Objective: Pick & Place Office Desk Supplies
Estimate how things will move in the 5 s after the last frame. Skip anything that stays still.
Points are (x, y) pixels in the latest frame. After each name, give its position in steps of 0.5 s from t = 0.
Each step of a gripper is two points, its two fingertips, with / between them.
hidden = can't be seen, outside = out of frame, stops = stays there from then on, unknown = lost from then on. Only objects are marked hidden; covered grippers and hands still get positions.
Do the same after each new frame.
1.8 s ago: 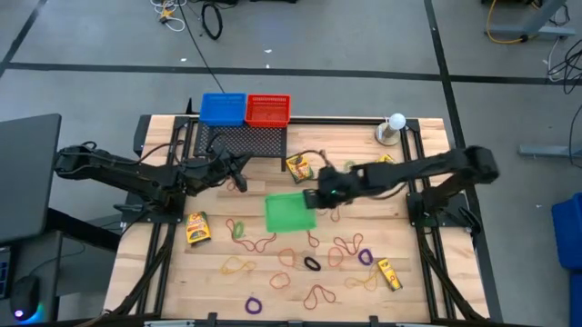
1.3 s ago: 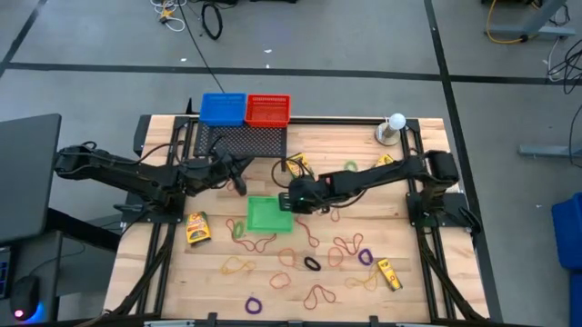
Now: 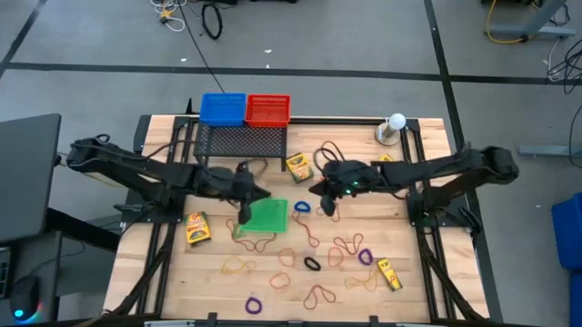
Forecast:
green plastic basket: (266, 214) (266, 214) (266, 214) (265, 215) (272, 208) (262, 174) (242, 148) (238, 140) stops
robot's left gripper: (270, 197)/(270, 198) (260, 223)/(260, 230) (262, 224)/(263, 235) (263, 230)/(263, 235) (273, 230)/(273, 230) (258, 187)/(258, 188) (230, 161)/(230, 161) (233, 151)/(233, 152) stops
robot's right gripper: (310, 190)/(310, 189) (327, 192)/(327, 191) (331, 192)/(331, 192) (332, 192)/(332, 192) (331, 192)/(332, 192) (331, 192)/(331, 191) (327, 187)/(327, 186) stops

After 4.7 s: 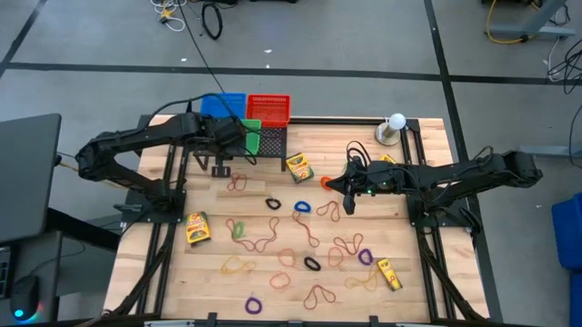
robot's left gripper: (234, 151)/(234, 152) (236, 149)/(236, 153) (235, 147)/(235, 152) (235, 147)/(235, 152) (236, 141)/(236, 146) (233, 143)/(233, 148) (235, 147)/(235, 154) (235, 133)/(236, 142) (255, 159)/(255, 160) (266, 184)/(266, 185) (265, 190)/(265, 191)
robot's right gripper: (326, 185)/(326, 184) (326, 185)/(326, 184) (326, 185)/(326, 184) (326, 185)/(326, 184) (326, 185)/(326, 184) (326, 185)/(326, 184) (326, 185)/(326, 184) (326, 185)/(326, 184) (326, 185)/(326, 184) (329, 193)/(329, 192) (340, 207)/(343, 206)

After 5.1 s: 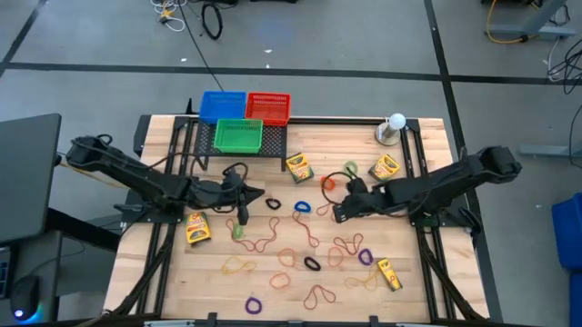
orange hair tie: (327, 183) (327, 183) (327, 183) (322, 183) (306, 184) (300, 187) (297, 193) (296, 195) (291, 193) (269, 161) (244, 114)
robot's left gripper: (265, 190)/(265, 191) (267, 184)/(267, 184) (271, 187)/(271, 187) (273, 191)/(273, 192) (274, 188)/(276, 191) (286, 191)/(289, 196) (289, 189)/(293, 195) (291, 192)/(292, 194) (289, 193)/(289, 194) (264, 156)/(264, 157) (233, 106)/(234, 106)
robot's right gripper: (339, 209)/(344, 208) (336, 183)/(345, 180) (328, 183)/(335, 178) (325, 183)/(327, 182) (309, 184)/(310, 183) (302, 186)/(303, 184) (300, 192)/(301, 190) (298, 194)/(299, 193) (298, 196)/(301, 189) (300, 196)/(302, 190) (302, 190)/(302, 190)

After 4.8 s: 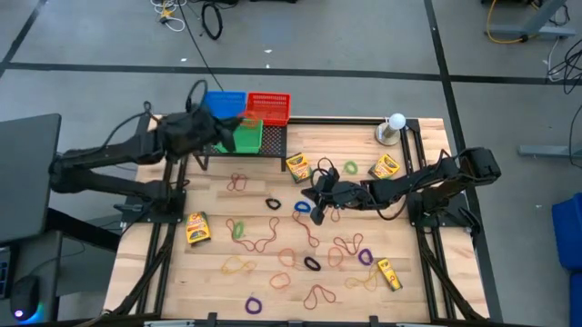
orange hair tie: (247, 119) (239, 106) (230, 92) (223, 85) (224, 101) (221, 106) (220, 107) (226, 107) (231, 108) stops
robot's left gripper: (240, 117)/(241, 117) (220, 92)/(221, 92) (219, 77)/(220, 77) (220, 87)/(221, 87) (221, 100)/(222, 100) (218, 104)/(220, 105) (212, 102)/(217, 105) (211, 94)/(211, 94) (230, 140)/(230, 140) (246, 190)/(246, 190) (252, 192)/(252, 192)

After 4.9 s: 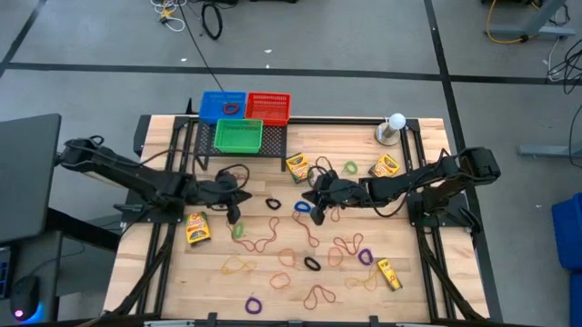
red rubber band: (306, 229) (306, 229) (306, 229) (306, 229) (306, 229) hidden hidden hidden (274, 95) (272, 102) (269, 109)
robot's left gripper: (252, 194)/(252, 195) (252, 191)/(252, 191) (252, 191)/(252, 191) (252, 191)/(252, 191) (252, 190)/(252, 191) stops
robot's right gripper: (302, 198)/(302, 196) (315, 218)/(318, 215) (300, 228)/(307, 223) (304, 228)/(310, 224) (304, 227)/(304, 227) (300, 219)/(300, 219) (289, 150)/(289, 150) (292, 95)/(292, 95) (279, 93)/(279, 93) (273, 100)/(274, 98) (275, 100)/(278, 95)

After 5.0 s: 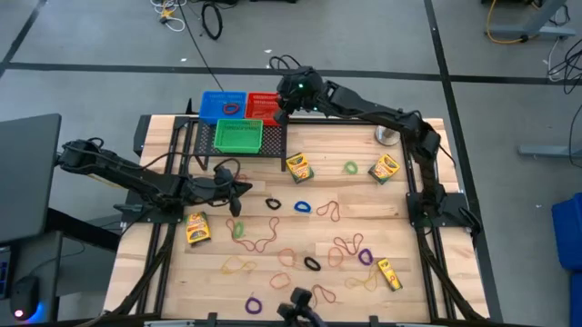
green hair tie: (237, 230) (237, 230) (237, 230) (237, 230) (237, 230) hidden hidden hidden hidden (253, 214) (259, 211)
robot's left gripper: (253, 186)/(253, 186) (253, 187)/(253, 188) (252, 202)/(252, 202) (239, 219)/(240, 221) (240, 232)/(242, 236) (239, 232)/(242, 239) (246, 228)/(246, 229) (243, 224)/(242, 230) (240, 217)/(242, 221) (248, 220)/(248, 221) (255, 238)/(256, 241)
robot's right gripper: (275, 100)/(278, 95) (278, 148)/(278, 148) (302, 187)/(302, 187) (322, 191)/(322, 191) stops

